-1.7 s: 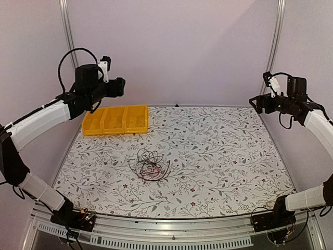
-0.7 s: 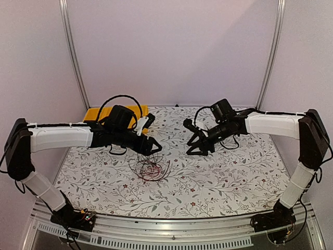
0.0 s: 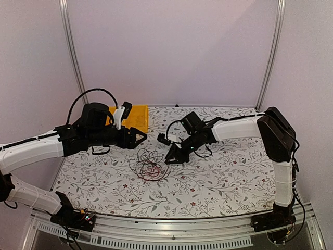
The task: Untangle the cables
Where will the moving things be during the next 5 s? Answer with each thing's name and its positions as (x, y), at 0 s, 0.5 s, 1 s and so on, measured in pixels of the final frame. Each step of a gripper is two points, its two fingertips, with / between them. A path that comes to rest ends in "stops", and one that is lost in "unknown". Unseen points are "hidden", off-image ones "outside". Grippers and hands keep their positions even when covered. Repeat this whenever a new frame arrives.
short red cable: (155, 172) (155, 161) (156, 150) (168, 93) (167, 81) (174, 104) (174, 117) (172, 119) (163, 113) (115, 95) (96, 101)
long thin red cable: (151, 170) (152, 170) (153, 170) (159, 170) stops
robot's left gripper: (135, 134)/(147, 137) (140, 141)/(152, 148) (160, 143)/(167, 149) (159, 156)/(163, 159) (155, 154)/(162, 159) (148, 129)/(161, 136) (160, 105)/(170, 113) (165, 116)/(171, 123) (167, 118)/(168, 119) (115, 95)/(115, 95) (91, 102)/(91, 102)
robot's right gripper: (166, 163)/(167, 159) (165, 155)/(165, 155) (160, 117)/(160, 117) (174, 47)/(174, 46) (193, 12)/(194, 12) (188, 72)/(188, 72) (186, 81)/(187, 81) (184, 84)/(185, 84) (187, 85)/(195, 82) (214, 119)/(222, 114) (217, 134)/(224, 128)

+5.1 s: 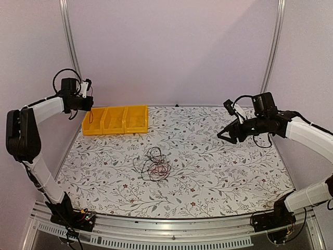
short red cable: (91, 104) (95, 113) (95, 118) stops
long thin red cable: (160, 170) (160, 170) (160, 170) (160, 170) (160, 170) (160, 170) (160, 170) (160, 170) (159, 170) (159, 170) (162, 151)
robot's left gripper: (93, 103)/(93, 103) (97, 115)/(97, 115) (97, 122)/(97, 122) (96, 126)/(98, 126) (88, 118)/(92, 118) (105, 108)/(110, 108) (106, 114)/(124, 114) (99, 125)/(119, 123) (100, 127)/(114, 125) (125, 136)/(137, 141) (163, 143)/(168, 149)
robot's right gripper: (218, 136)/(225, 130) (218, 136)/(225, 130) (217, 138)/(224, 132) (217, 137)/(224, 131) (216, 137)/(223, 131) (213, 121)/(218, 113) (187, 138)/(188, 132) (169, 160)/(170, 155) (166, 170)/(167, 165) (165, 165)/(165, 165) (165, 130)/(165, 130)

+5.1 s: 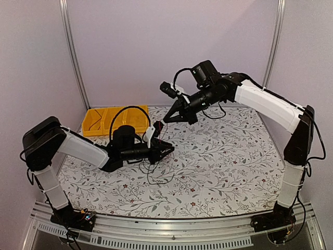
long thin red cable: (163, 146) (178, 74) (181, 70) (204, 83) (200, 160) (207, 169) (207, 169) (206, 169) (204, 166) (196, 147) (194, 123)
black cable: (154, 165) (157, 168) (159, 167) (157, 166) (155, 167) (155, 166) (154, 167) (152, 168) (150, 169) (149, 170) (153, 172)
robot's left gripper: (172, 146)/(174, 149) (172, 157)/(173, 158) (169, 162)/(171, 164) (163, 166)/(163, 167) (161, 161)/(161, 161) (163, 167)/(163, 168) (162, 168)/(162, 169) (158, 168)/(158, 169) (156, 166)/(157, 166) (151, 171)/(151, 171) (153, 169)/(154, 170)
robot's right gripper: (165, 121)/(165, 120) (192, 10)/(192, 10) outside (241, 5)/(241, 4) (245, 130)/(246, 129) (227, 131)/(233, 123) (185, 145)/(187, 136) (177, 164)/(178, 153) (171, 171)/(172, 164) (189, 111)/(189, 111) (206, 84)/(206, 84)

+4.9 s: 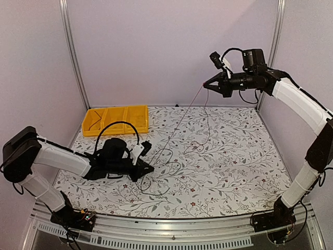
long thin red cable: (191, 126) (211, 104) (208, 101) (196, 99) (186, 94) (181, 98) (180, 104) (178, 109) (178, 110) (163, 101) (128, 81)
black cable: (153, 172) (151, 173) (149, 173) (149, 173) (149, 173) (149, 173) (149, 173) (149, 173) (149, 173) (148, 172) (145, 171)
robot's left gripper: (153, 170)/(153, 170) (147, 178)/(150, 180) (140, 144)/(149, 152) (153, 124)/(161, 133) (169, 131)/(177, 140) (176, 110)/(185, 117) (139, 102)/(150, 109) (150, 88)/(168, 96) (173, 93)/(180, 98) (171, 93)/(171, 93) (112, 65)/(112, 65)
robot's right gripper: (206, 84)/(206, 84) (216, 49)/(216, 49) (209, 65)/(210, 64) (197, 61)/(197, 60) (186, 47)/(186, 46) (177, 52)/(177, 52) (176, 67)/(177, 67) (174, 69)/(174, 69) (172, 69)/(172, 69) (171, 69)/(174, 66) (194, 82)/(200, 77)

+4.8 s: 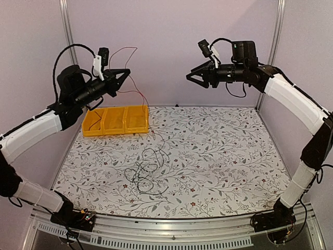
long thin red cable: (133, 87) (118, 68) (115, 50) (130, 39) (133, 38) (136, 39) (128, 34) (112, 55) (101, 76) (95, 80) (93, 85)
black cable: (146, 171) (142, 169) (141, 168) (142, 166) (143, 164) (143, 165) (145, 171) (147, 175) (151, 173) (151, 175) (149, 178)
robot's left gripper: (129, 72)/(129, 72) (94, 48)/(94, 48) (107, 10)/(107, 10) (122, 4)/(122, 4) outside outside outside (94, 19)/(94, 19) (90, 53)/(90, 53) (81, 58)/(81, 58) (81, 68)/(81, 68)
robot's right gripper: (187, 77)/(192, 72) (195, 93)/(199, 87) (168, 119)/(172, 111) (152, 138)/(158, 134) (158, 146)/(157, 146) (149, 139)/(147, 139) (149, 143)/(149, 143) (163, 153)/(169, 151) (183, 124)/(188, 113) (197, 141)/(200, 126) (188, 164)/(190, 147)

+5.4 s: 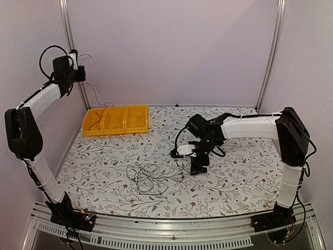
long thin red cable: (94, 91) (92, 97) (93, 107) (94, 112) (94, 115) (96, 117) (95, 119) (94, 121) (94, 121) hidden hidden
robot's left gripper: (81, 70)/(81, 70) (77, 81)/(77, 81) (87, 95)/(87, 95) (86, 103)/(86, 103) (92, 111)/(92, 111) (98, 118)/(98, 118) (94, 124)/(94, 124) (92, 121)/(98, 120) (83, 115)/(94, 114) (120, 105)/(128, 107) (162, 134)/(165, 144)
robot's right gripper: (192, 174)/(191, 155) (190, 166)/(187, 149) (192, 164)/(194, 146) (190, 166)/(193, 148) (190, 167)/(193, 149) (191, 168)/(193, 150) (190, 169)/(192, 152) (190, 170)/(192, 152) (189, 170)/(191, 153) (185, 164)/(187, 149) (184, 153)/(185, 145)

